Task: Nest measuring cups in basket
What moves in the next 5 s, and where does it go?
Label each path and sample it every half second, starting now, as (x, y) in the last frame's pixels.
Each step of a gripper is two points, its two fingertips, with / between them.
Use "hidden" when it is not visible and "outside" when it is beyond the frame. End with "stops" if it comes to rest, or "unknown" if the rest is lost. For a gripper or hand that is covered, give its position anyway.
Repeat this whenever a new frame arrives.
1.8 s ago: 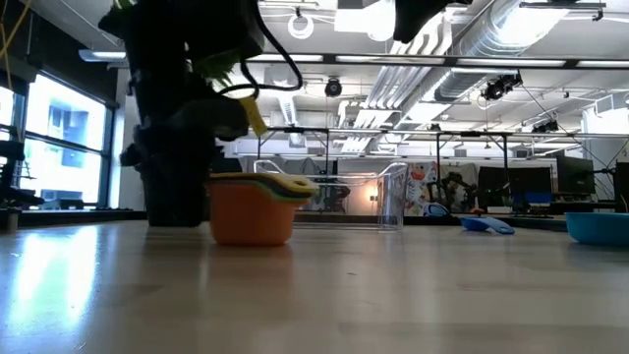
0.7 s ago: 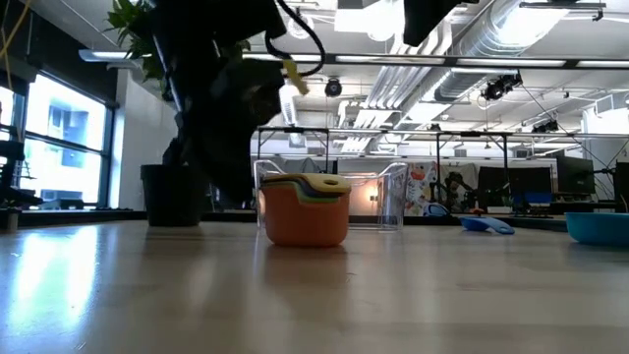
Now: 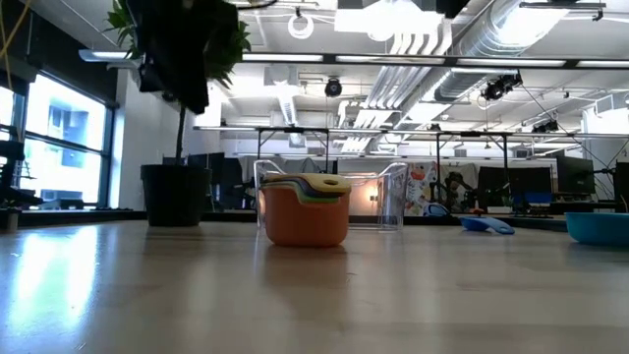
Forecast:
teal measuring cup: (603, 228) (603, 228) (603, 228) (603, 228) (603, 228) (603, 228) (549, 181) (495, 134) (434, 97) (369, 68) (331, 95)
robot's left gripper: (201, 117)/(204, 112) (205, 62)/(207, 55) (205, 60)/(206, 53) (209, 65)/(211, 58) (212, 68)/(214, 62) (212, 68)/(214, 62) (212, 68)/(214, 62) (212, 69)/(214, 63) (211, 70)/(213, 64) (195, 80)/(197, 75) (175, 91)/(177, 86)
robot's right gripper: (441, 15)/(448, 19) (533, 59)/(542, 60) (589, 108)/(600, 107) (589, 167)/(607, 162) (571, 203)/(586, 198) (587, 221)/(599, 217) (594, 218)/(595, 218) (495, 140)/(495, 140) (405, 52)/(405, 52) (350, 32)/(350, 32) (311, 72)/(311, 72)

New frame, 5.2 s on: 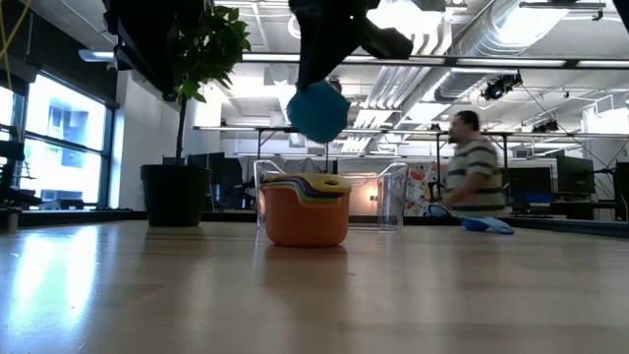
teal measuring cup: (318, 111) (316, 137) (314, 163) (312, 186) stops
robot's right gripper: (304, 90)/(304, 90) (300, 129)/(300, 129) (293, 146)/(293, 147) (287, 136)/(302, 141) (299, 83)/(312, 91) (378, 69)/(390, 74) (481, 42)/(490, 48) (602, 54)/(609, 56) outside outside outside

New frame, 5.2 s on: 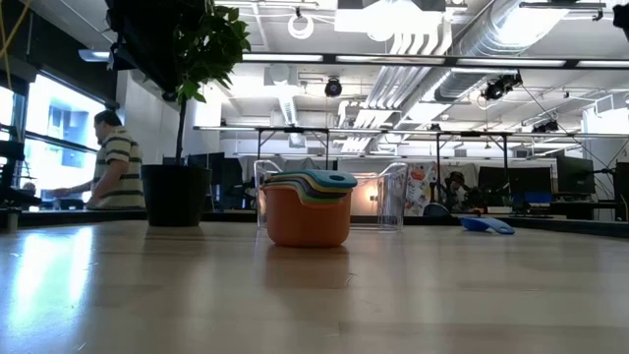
red measuring cup: hidden hidden hidden hidden hidden hidden (300, 7) (270, 18) (311, 82) (321, 122) (319, 138)
robot's left gripper: (174, 91)/(176, 87) (174, 91)/(176, 87) (174, 91)/(176, 87) (170, 89)/(172, 84) (159, 81)/(159, 76) (153, 77)/(150, 72) stops
robot's right gripper: outside outside outside outside (445, 82)/(445, 82) (322, 9)/(322, 9) outside outside (285, 62)/(285, 62) (291, 105)/(291, 105) (288, 127)/(288, 127)

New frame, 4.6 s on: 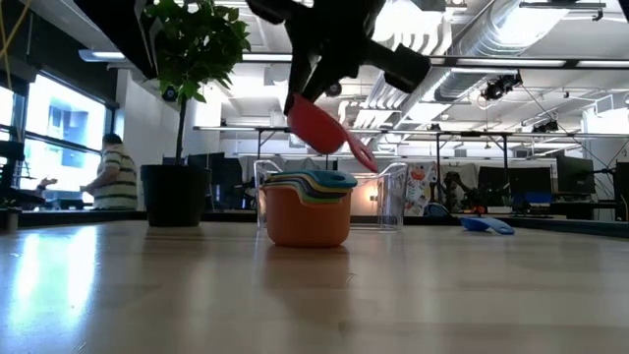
red measuring cup: (323, 130) (317, 141) (311, 156) (315, 175) (316, 179) (316, 179) (311, 179) stops
robot's left gripper: (154, 77)/(150, 73) (154, 77)/(150, 72) (154, 77)/(150, 72) (154, 77)/(150, 72) (154, 77)/(151, 72) (165, 70)/(163, 65) (165, 70)/(163, 65) (165, 70)/(162, 65) (162, 72)/(159, 67) stops
robot's right gripper: (290, 116)/(290, 116) (287, 128)/(288, 129) (286, 129)/(293, 133) (300, 135)/(307, 138) (351, 139)/(356, 141) (385, 177)/(390, 178) (356, 201)/(361, 203) (359, 186)/(364, 188) (258, 62)/(262, 65) (193, 102)/(195, 104) (248, 142)/(248, 142)

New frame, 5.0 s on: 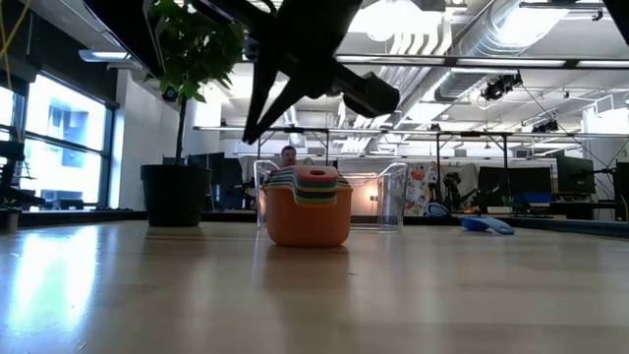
orange measuring cup stack with green, purple and yellow cups: (308, 209) (308, 209) (330, 209) (344, 208) stops
teal measuring cup: (309, 186) (309, 186) (333, 186) (347, 186) stops
red measuring cup: (310, 179) (310, 179) (335, 181) (350, 182) stops
robot's left gripper: (162, 75)/(158, 71) (174, 76)/(172, 72) (181, 82)/(180, 78) (182, 83)/(181, 79) (182, 83)/(181, 79) (189, 88)/(188, 85) (196, 98)/(197, 96) (199, 104)/(200, 102) stops
robot's right gripper: (248, 142)/(248, 142) (264, 176)/(264, 176) (312, 197)/(312, 197) (359, 201)/(359, 201) (351, 120)/(351, 120) (353, 107)/(353, 107) (402, 123)/(402, 123) (455, 145)/(455, 145) (471, 185)/(475, 184) (457, 202)/(464, 202) (461, 223)/(468, 220)

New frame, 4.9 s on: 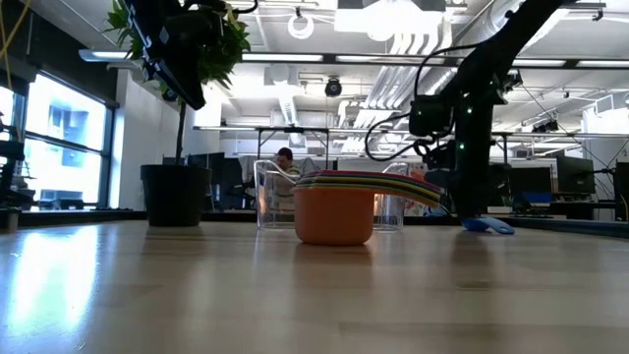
small blue measuring cup: (485, 224) (471, 194) (457, 164) (429, 116) (398, 73) (378, 79) (365, 114) (357, 151) (357, 171) (357, 179) (357, 179)
robot's left gripper: (199, 108)/(201, 106) (199, 108)/(201, 106) (199, 108)/(201, 106) (200, 108)/(202, 106) (199, 107)/(201, 105) (199, 108)/(201, 106) (199, 108)/(201, 106) (199, 107)/(201, 106) (199, 107)/(201, 106) (199, 107)/(201, 105) (195, 97)/(196, 94)
robot's right gripper: (460, 221)/(466, 219) (464, 222)/(465, 222) (461, 191)/(461, 191) (412, 109)/(412, 109) (384, 53)/(384, 53) (359, 66)/(359, 66) (339, 104)/(339, 104) (334, 141)/(334, 141) (337, 142)/(337, 143) (339, 139)/(339, 141) (332, 87)/(336, 91)

